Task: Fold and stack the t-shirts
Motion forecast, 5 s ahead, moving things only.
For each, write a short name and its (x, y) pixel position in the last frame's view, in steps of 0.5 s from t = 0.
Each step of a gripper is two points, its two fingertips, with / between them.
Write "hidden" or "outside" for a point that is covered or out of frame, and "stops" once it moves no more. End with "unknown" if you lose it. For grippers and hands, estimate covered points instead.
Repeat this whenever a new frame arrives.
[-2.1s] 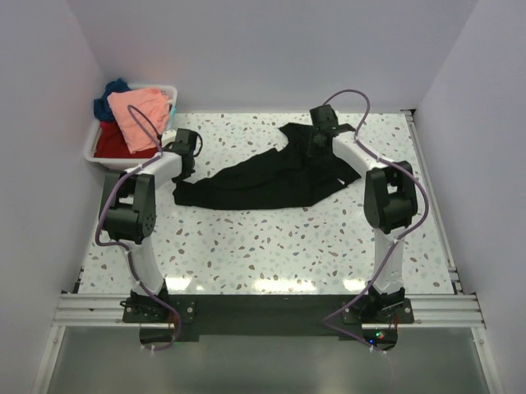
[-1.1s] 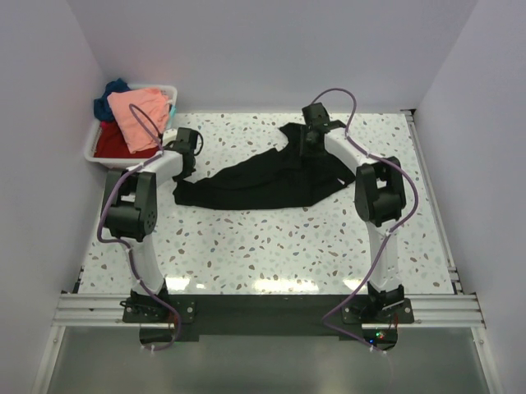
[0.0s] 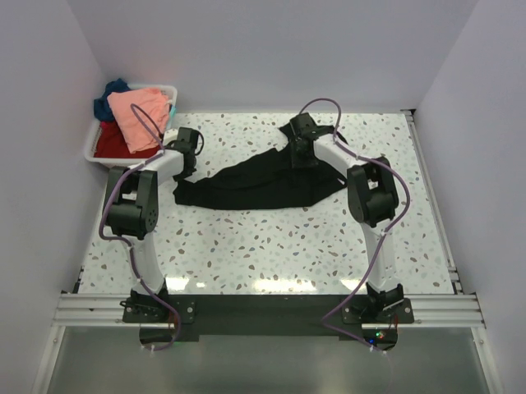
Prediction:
black t-shirt: (278, 177) (278, 177) (278, 177) (278, 177) (278, 176) (279, 166) (283, 145) (295, 124) (308, 141) (290, 167) (277, 142)
robot's left gripper: (179, 176)/(179, 176) (180, 177)/(180, 177) (180, 177)/(180, 177) (180, 177)/(180, 177) (180, 177)/(180, 177) (180, 154)/(180, 154) (173, 111)/(173, 111) (155, 59)/(155, 59) (148, 34)/(148, 34) (137, 43)/(137, 43) (154, 39)/(154, 39)
robot's right gripper: (297, 168)/(304, 168) (301, 158)/(307, 157) (299, 161)/(304, 160) (300, 163)/(303, 163) (303, 158)/(303, 158) (324, 118)/(324, 118) (355, 98)/(355, 98) (408, 67)/(408, 67) (486, 42)/(486, 42) (459, 37)/(459, 37) (407, 31)/(407, 31)

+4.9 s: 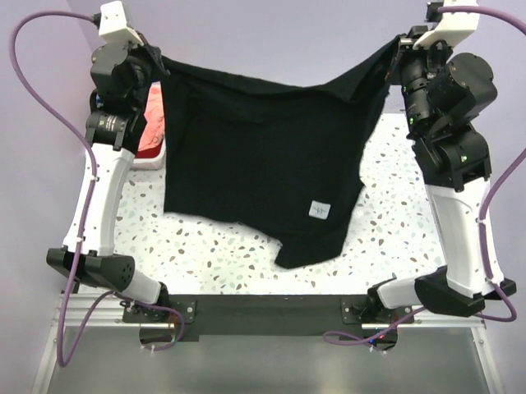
black t-shirt: (270, 154) (301, 107) (309, 140) (275, 172) (248, 211) (265, 191) (270, 187) stops
robot's left gripper: (157, 47)/(157, 47) (137, 32)/(137, 32) (109, 30)/(109, 30) (157, 30)/(157, 30) (205, 117)/(205, 117) (198, 105)/(198, 105) (186, 105)/(205, 100) (189, 108)/(208, 104) (189, 156)/(208, 153) (191, 179)/(208, 175) (192, 183)/(209, 178)
robot's right gripper: (401, 34)/(401, 34) (447, 32)/(447, 32) (488, 49)/(488, 49) (404, 37)/(404, 37) (346, 132)/(346, 132) (350, 98)/(350, 98) (328, 94)/(342, 98) (329, 111)/(343, 114) (322, 173)/(335, 176) (324, 211)/(337, 214) (324, 233)/(337, 236)

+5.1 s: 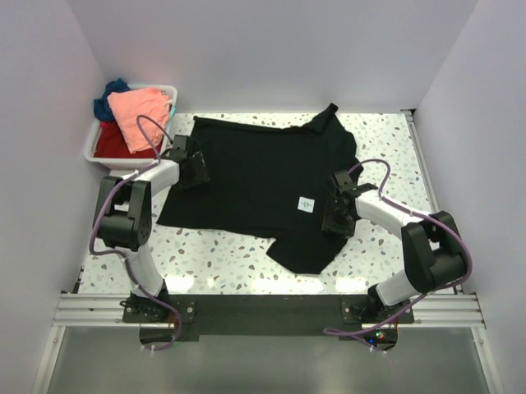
black t-shirt: (270, 187) (274, 194) (279, 198) (278, 199) (278, 201) (278, 201) (278, 201) (278, 201) (277, 202) (276, 205) (275, 209)
robot's left gripper: (188, 187)/(205, 181) (179, 196)/(197, 190) (180, 216)/(194, 212) (178, 231)/(189, 229) (178, 246)/(191, 242) (180, 259)/(190, 254) (178, 221)/(193, 214) (183, 218)/(198, 214) (189, 213)/(202, 209) (185, 220)/(198, 215) (183, 231)/(196, 224)
robot's right gripper: (326, 235)/(338, 238) (337, 246)/(348, 248) (344, 247)/(354, 249) (340, 235)/(351, 237) (337, 225)/(348, 227) (340, 241)/(350, 243) (341, 216)/(351, 218) (335, 209)/(346, 211) (328, 209)/(339, 211) (324, 215)/(335, 216) (329, 228)/(340, 229)

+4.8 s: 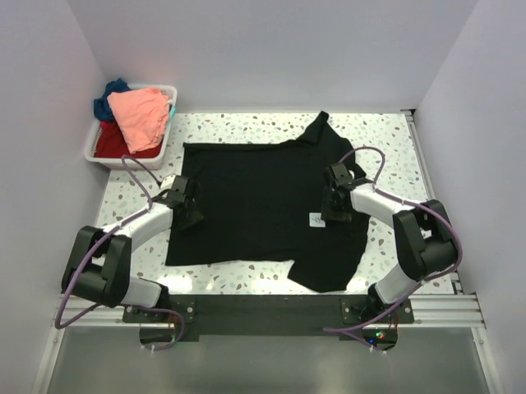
robot's left gripper: (183, 228)/(196, 221) (180, 236)/(194, 229) (195, 171)/(210, 166) (191, 157)/(205, 151) (188, 154)/(202, 148) (189, 149)/(203, 142) (194, 140)/(206, 133) (198, 136)/(205, 132) (202, 135)/(202, 135) (196, 136)/(196, 136) (195, 131)/(195, 131)
robot's right gripper: (326, 220)/(337, 221) (335, 232)/(346, 233) (324, 180)/(337, 183) (319, 128)/(330, 133) (311, 138)/(322, 142) (331, 140)/(339, 146) (332, 141)/(340, 146) (332, 141)/(340, 146) (332, 141)/(340, 146) (333, 141)/(341, 146) (340, 138)/(351, 144)

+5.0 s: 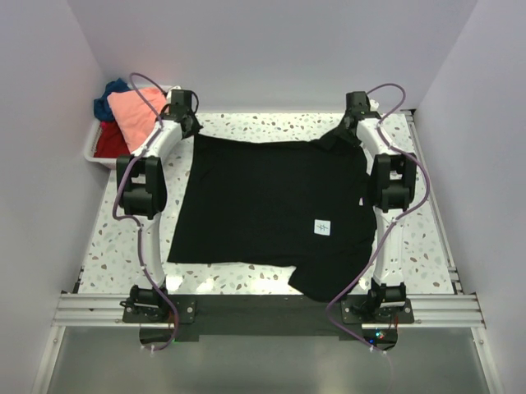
black t-shirt: (280, 208) (280, 208) (280, 208) (280, 208) (280, 208) (280, 208) (280, 207) (279, 207) (278, 212) (278, 218) (278, 220)
robot's left gripper: (195, 131)/(195, 131) (195, 131)/(195, 131) (195, 131)/(195, 131) (195, 132)/(195, 132) (195, 133)/(195, 133) (195, 133)/(195, 133) (194, 133)/(194, 133) (188, 123)/(188, 123) (183, 144)/(183, 144) (177, 155)/(177, 155) (178, 171)/(178, 171)
robot's right gripper: (341, 137)/(352, 142) (343, 117)/(354, 123) (344, 119)/(353, 125) (349, 122)/(355, 127) (345, 125)/(352, 130) (348, 128)/(348, 128) (351, 125)/(351, 125) (356, 111)/(356, 111) (367, 136)/(367, 136) (371, 164)/(371, 164) (366, 179)/(366, 179)

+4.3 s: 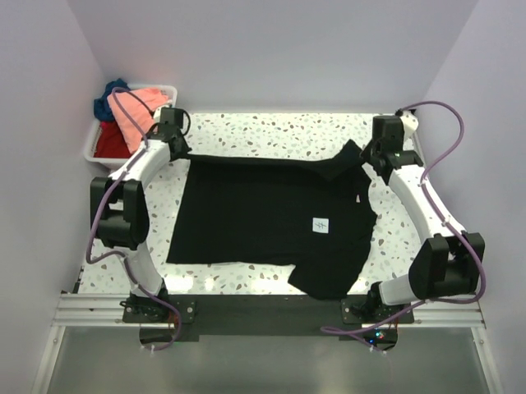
robot's left gripper: (180, 154)/(180, 154) (176, 163)/(176, 163) (182, 187)/(182, 187) (176, 192)/(189, 187) (185, 181)/(198, 176) stops
robot's right gripper: (371, 154)/(371, 154) (368, 175)/(368, 175) (361, 192)/(361, 192) (349, 194)/(358, 199) (322, 189)/(332, 192) (317, 207)/(328, 209) (318, 214)/(329, 216) (319, 206)/(329, 208) (324, 199)/(324, 199) (313, 190)/(313, 190) (314, 206)/(321, 207)

